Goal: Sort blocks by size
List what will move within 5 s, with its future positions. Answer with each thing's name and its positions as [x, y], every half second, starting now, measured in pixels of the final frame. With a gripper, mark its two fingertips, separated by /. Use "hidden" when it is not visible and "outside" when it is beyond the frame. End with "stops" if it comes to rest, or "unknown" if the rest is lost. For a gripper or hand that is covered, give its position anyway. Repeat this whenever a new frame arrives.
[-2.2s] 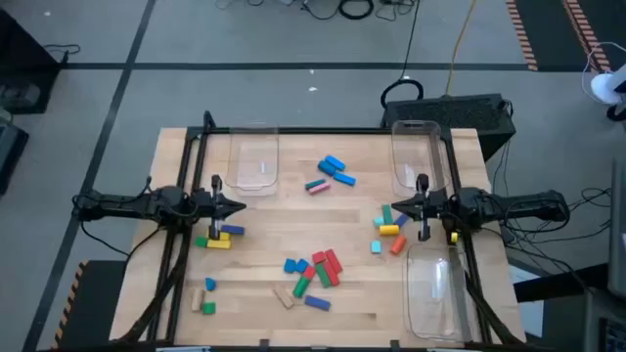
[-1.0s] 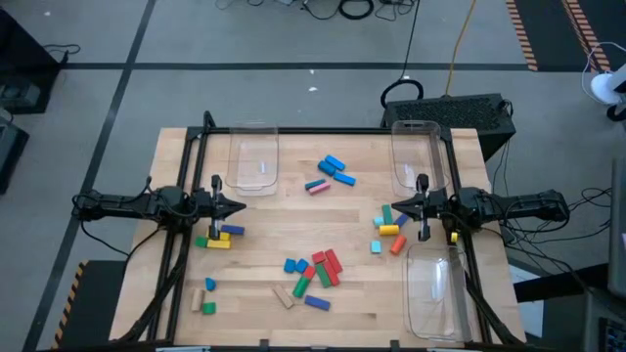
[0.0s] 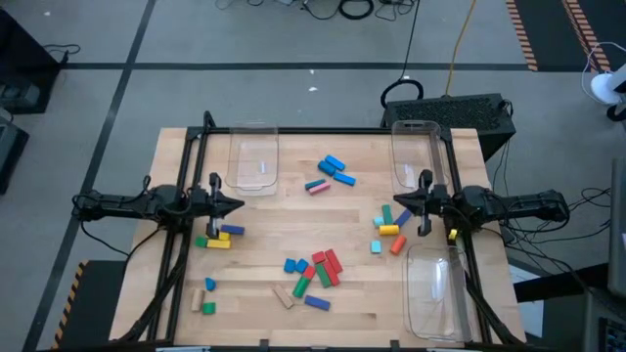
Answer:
robot's left gripper: [245, 204]/[245, 204] [248, 210]/[248, 216] [247, 228]/[247, 235] [241, 230]/[241, 238] [241, 222]/[243, 236] [247, 216]/[249, 232] [237, 213]/[240, 229] [237, 221]/[239, 228] [245, 220]/[246, 226] [253, 178]/[255, 185] [252, 142]/[256, 147]
robot's right gripper: [394, 197]/[394, 197] [383, 202]/[384, 194] [375, 205]/[376, 196] [370, 209]/[373, 200] [370, 210]/[372, 201] stops

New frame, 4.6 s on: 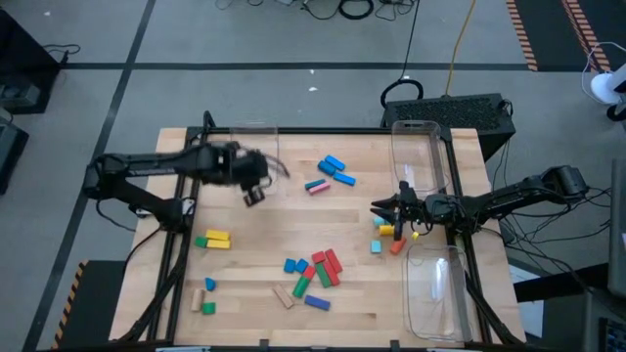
robot's left gripper: [254, 167]/[257, 172] [256, 142]/[259, 147] [258, 155]/[261, 159] [254, 154]/[262, 164] [247, 151]/[255, 163] [228, 158]/[237, 170] [220, 190]/[226, 204] [219, 217]/[223, 232] [218, 223]/[223, 237] [217, 227]/[220, 241] [220, 232]/[222, 239]

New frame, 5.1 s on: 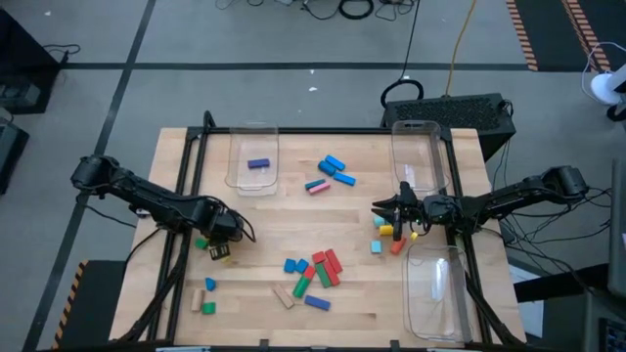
robot's left gripper: [221, 233]/[222, 238] [231, 227]/[231, 230] [241, 193]/[242, 197] [255, 166]/[256, 169] [261, 169]/[262, 172] [261, 167]/[264, 176] [252, 162]/[253, 166] [239, 174]/[239, 174] [227, 203]/[227, 203] [227, 241]/[227, 241] [220, 248]/[220, 250]

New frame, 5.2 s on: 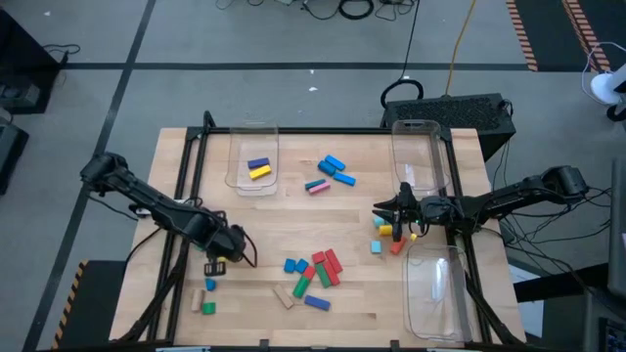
robot's left gripper: [223, 248]/[223, 250] [222, 243]/[219, 256] [218, 240]/[213, 255] [224, 236]/[220, 251] [220, 246]/[212, 261] [215, 244]/[210, 256] [222, 242]/[221, 248] [243, 224]/[243, 231] [252, 183]/[254, 189] [252, 156]/[254, 161] [255, 155]/[257, 160]

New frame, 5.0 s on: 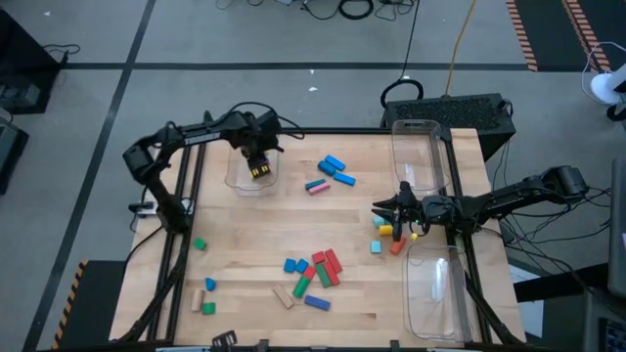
pink rectangular block: [319, 189] [319, 189] [319, 189] [319, 189] [319, 189] [319, 189] [320, 191] [321, 195] [317, 198] [313, 201] [312, 202]
robot's left gripper: [255, 155]/[257, 160] [249, 151]/[253, 161] [253, 147]/[257, 157] [265, 135]/[269, 146] [283, 148]/[287, 160] [292, 171]/[295, 183] [292, 177]/[296, 189] [294, 185]/[297, 197] [297, 190]/[298, 203] [302, 192]/[303, 204] [304, 199]/[304, 203]
robot's right gripper: [371, 209]/[372, 205] [371, 208]/[372, 204] [365, 204]/[366, 199] [346, 194]/[348, 184] [327, 189]/[329, 176] [328, 190]/[329, 178] [326, 191]/[326, 185] [325, 193]/[325, 192] [317, 196]/[317, 194] [314, 204]/[314, 202] [314, 205]/[315, 201]

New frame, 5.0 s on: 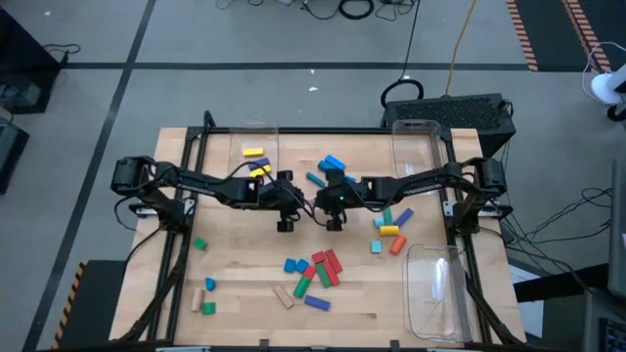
pink rectangular block: [312, 202] [304, 187] [286, 171] [264, 162] [246, 154] [243, 154] hidden hidden hidden [241, 165] [241, 165]
teal rectangular block: [316, 180] [316, 180] [316, 180] [316, 180] [316, 180] [316, 180] [314, 182] [313, 183] [302, 189] [297, 195] [294, 198]
robot's left gripper: [304, 199]/[304, 203] [299, 182]/[300, 185] [283, 161]/[285, 165] [250, 151]/[252, 154] [244, 156]/[247, 158] [239, 153]/[243, 156] [243, 157]/[247, 161] [258, 165]/[261, 171] [269, 178]/[270, 185] [279, 184]/[280, 197] [291, 188]/[291, 204]
robot's right gripper: [314, 205]/[315, 201] [323, 196]/[326, 186] [325, 196]/[328, 185] [320, 199]/[324, 188] [314, 190]/[319, 180] [317, 188]/[322, 179] [318, 187]/[321, 181] [316, 187]/[316, 185] [306, 189]/[306, 187] [303, 195]/[304, 193] [300, 203]/[300, 201]

